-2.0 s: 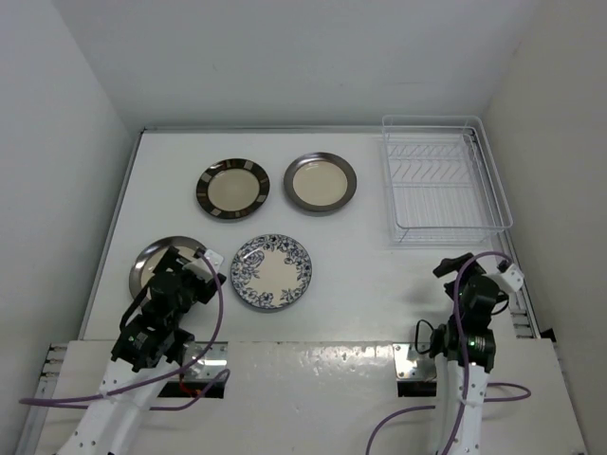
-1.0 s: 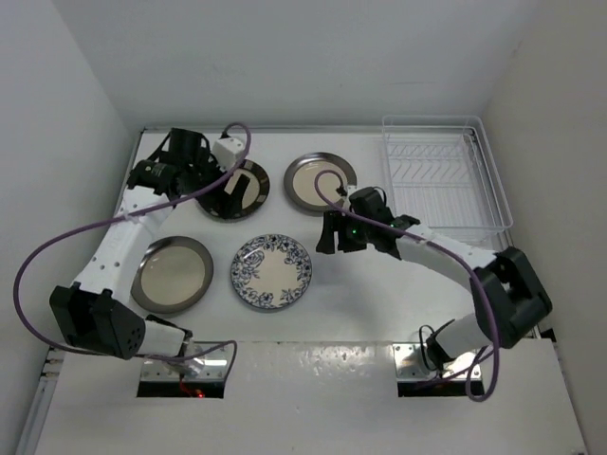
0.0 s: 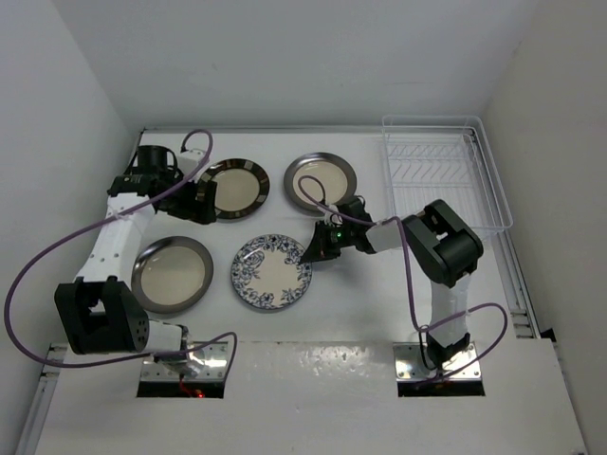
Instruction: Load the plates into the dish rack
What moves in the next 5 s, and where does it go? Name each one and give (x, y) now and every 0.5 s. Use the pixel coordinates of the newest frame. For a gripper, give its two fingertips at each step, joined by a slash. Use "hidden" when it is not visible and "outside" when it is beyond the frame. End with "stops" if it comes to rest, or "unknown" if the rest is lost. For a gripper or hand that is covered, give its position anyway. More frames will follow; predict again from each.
blue floral plate: (271, 271) (293, 204) (393, 111) (485, 124) (496, 126) hidden hidden hidden hidden hidden (473, 147)
robot's left gripper: (186, 209)/(214, 218) (185, 200)/(213, 208) (186, 196)/(213, 204) (190, 202)/(216, 209) (192, 203)/(218, 210) (191, 203)/(217, 210) (190, 204)/(216, 211) (183, 203)/(210, 211) (178, 206)/(206, 216) (140, 228)/(170, 227) (121, 277)/(147, 261)
robot's right gripper: (304, 261)/(304, 261) (326, 189)/(326, 189) (454, 99)/(454, 99) (518, 113)/(518, 113) (519, 108)/(519, 108) (499, 122)/(499, 122) (481, 133)/(481, 133) (485, 123)/(493, 120) (474, 123)/(504, 116) (408, 127)/(447, 115) (351, 169)/(384, 150)

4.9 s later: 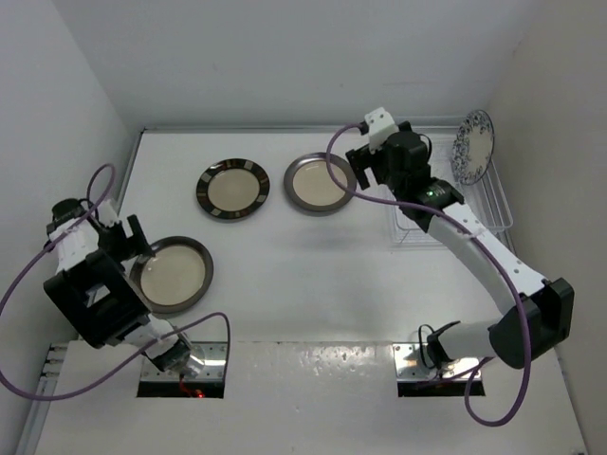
silver-rimmed cream plate: (172, 274) (172, 274) (187, 268) (194, 246) (254, 228) (265, 227) (347, 157) (436, 127) (465, 134) (460, 142) (457, 145)
robot's left gripper: (125, 268)/(152, 254) (130, 288)/(152, 273) (159, 279)/(160, 278) (165, 223)/(166, 223) (233, 202)/(233, 203) (242, 199)/(243, 200) (206, 157)/(229, 172) (186, 171)/(212, 180) (191, 178)/(215, 185) stops
robot's right gripper: (362, 164)/(396, 147) (338, 179)/(368, 154) (334, 178)/(362, 151) (300, 200)/(321, 170) (279, 205)/(297, 183) (280, 211)/(280, 211) (349, 157)/(350, 157) (490, 98)/(491, 98) (487, 115)/(488, 114) (479, 128)/(480, 128) (472, 134)/(476, 134)

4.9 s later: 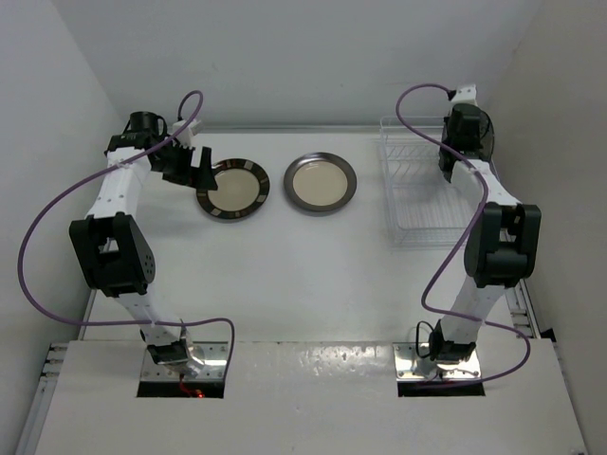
silver-rimmed cream plate: (321, 182) (321, 182) (321, 182) (321, 182) (319, 180) (313, 172) (319, 164) (388, 114) (448, 111) (447, 130) (443, 135)
robot's left gripper: (192, 181)/(216, 187) (192, 181)/(216, 187) (193, 193)/(218, 201) (194, 205)/(220, 218) (189, 203)/(216, 216) (184, 200)/(212, 212) stops
robot's right gripper: (474, 134)/(475, 134) (464, 133)/(485, 133) (442, 100)/(483, 109) (342, 196)/(366, 209) (340, 191)/(352, 205) (341, 186)/(341, 186) (344, 160)/(344, 160) (411, 111)/(412, 112) (488, 93)/(489, 93) (469, 110)/(469, 110) (458, 111)/(459, 110)

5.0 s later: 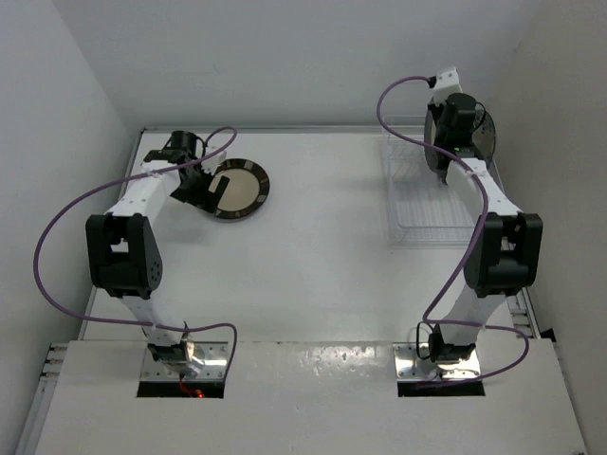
silver-rimmed cream plate: (443, 136) (449, 137) (446, 146) (440, 148) (435, 146) stops
plate with dark striped rim: (232, 189) (232, 189) (232, 189) (232, 189) (232, 189) (234, 189) (249, 189) (262, 193) (274, 222) (279, 225) (286, 216)
robot's left gripper: (186, 201)/(214, 212) (186, 201)/(214, 212) (186, 201)/(214, 212) (189, 202)/(217, 213) (199, 205)/(226, 211) (192, 208)/(217, 203) (219, 193)/(219, 193) (237, 171)/(238, 172) (265, 192)/(266, 192) (272, 194)/(272, 194) (263, 163)/(276, 184)
robot's right gripper: (459, 109)/(460, 109) (466, 106)/(467, 106) (460, 120)/(461, 120) (454, 129)/(454, 129) (433, 129)/(460, 124) (416, 110)/(451, 101) (402, 123)/(439, 113) (353, 146)/(379, 123) (319, 191)/(333, 171) (295, 209)/(302, 198) (304, 201)/(305, 201)

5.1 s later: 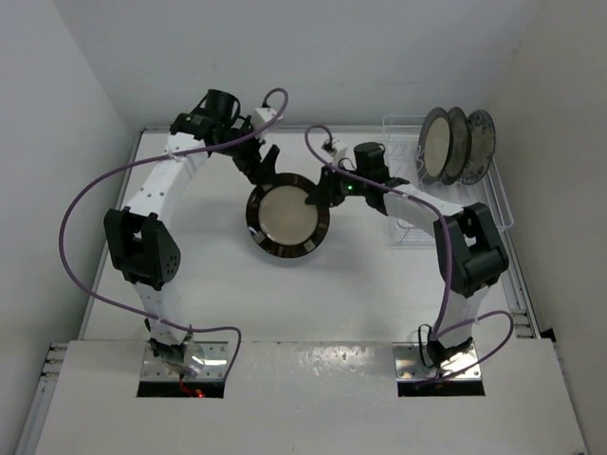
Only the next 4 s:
plate with dark striped rim: (287, 215) (370, 136) (426, 113) (421, 143) (419, 150) stops
robot's left gripper: (260, 159)/(275, 180) (194, 132)/(224, 140) (197, 143)/(226, 151) (194, 146)/(223, 153) (194, 145)/(222, 152) (193, 149)/(222, 156) (189, 190)/(218, 197) (195, 207)/(222, 217) (195, 207)/(223, 217)
robot's right gripper: (308, 198)/(308, 198) (386, 120)/(387, 120) (441, 101)/(442, 101) (437, 128)/(437, 128) (427, 140)/(434, 141) (433, 118)/(469, 124) (467, 223)/(494, 248) (463, 264)/(480, 296) (462, 268)/(477, 301)

